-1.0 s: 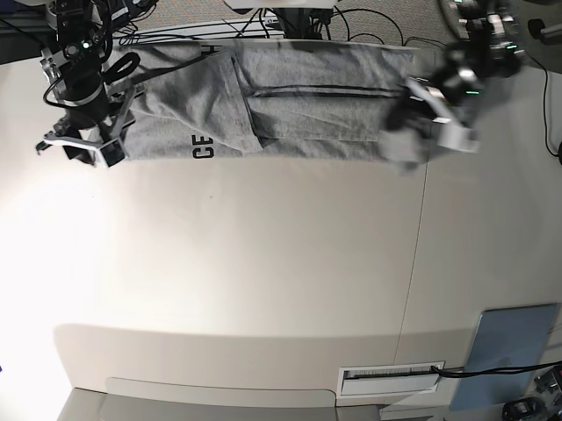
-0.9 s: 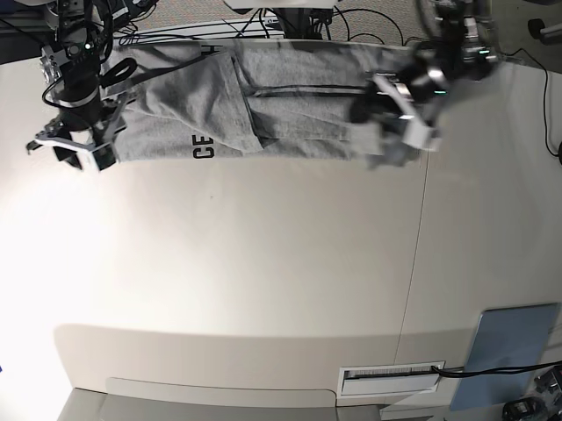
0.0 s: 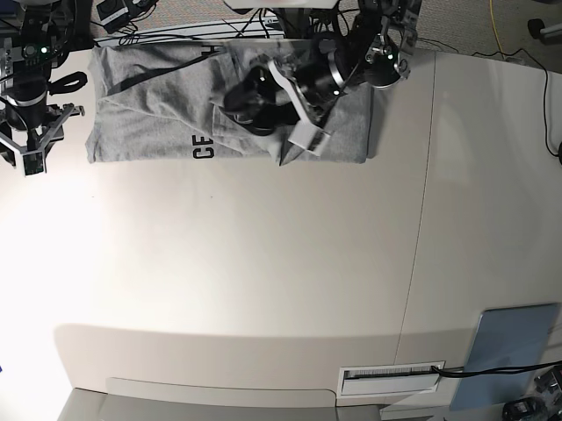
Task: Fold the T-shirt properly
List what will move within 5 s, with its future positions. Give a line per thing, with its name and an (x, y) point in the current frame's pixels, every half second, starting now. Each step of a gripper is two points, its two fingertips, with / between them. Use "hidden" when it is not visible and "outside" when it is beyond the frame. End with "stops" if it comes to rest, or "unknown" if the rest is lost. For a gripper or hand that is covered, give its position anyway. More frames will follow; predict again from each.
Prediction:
gray printed T-shirt: (230, 103) (230, 104) (230, 104) (230, 104) (231, 105) (234, 106) (230, 108) (220, 112) (211, 115) (234, 112) (239, 111)
robot's left gripper: (257, 127)/(230, 114) (266, 145)/(240, 127) (361, 172)/(334, 158) (360, 170)/(333, 156) (360, 170)/(333, 156) (361, 170)/(333, 155) (364, 169)/(336, 154) (365, 168)/(337, 154) (365, 168)/(337, 153) (368, 161)/(340, 147) (371, 160)/(343, 146)
robot's right gripper: (41, 151)/(19, 155) (49, 131)/(27, 137) (78, 91)/(61, 96) (99, 94)/(87, 94) (133, 85)/(118, 87) (140, 93)/(126, 94) (154, 97)/(145, 97) (96, 113)/(93, 113) (149, 135)/(145, 137) (249, 97)/(245, 100) (291, 74)/(274, 92)

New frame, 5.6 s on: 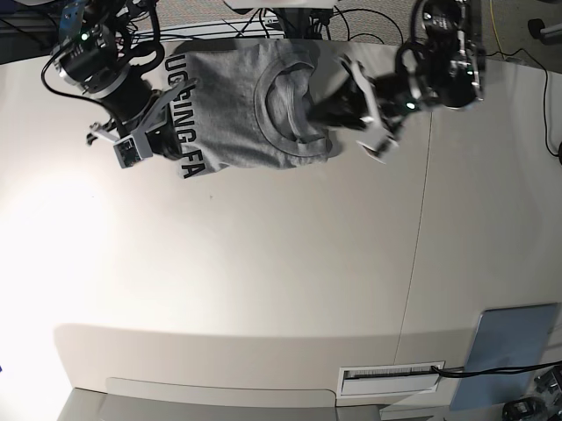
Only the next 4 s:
gray printed T-shirt: (245, 110) (244, 119) (269, 135) (290, 142) (297, 142) stops
robot's left gripper: (310, 121)/(310, 121) (278, 65)/(277, 65) (354, 164)/(354, 164) (367, 179)/(367, 179) (355, 132)/(355, 132) (356, 159)/(356, 159) (408, 126)/(407, 125) (416, 16)/(416, 16) outside
robot's right gripper: (183, 144)/(183, 144) (173, 155)/(172, 155) (185, 109)/(185, 109) (184, 124)/(184, 124) (213, 144)/(213, 144) (233, 110)/(232, 110) (138, 95)/(138, 95) outside outside

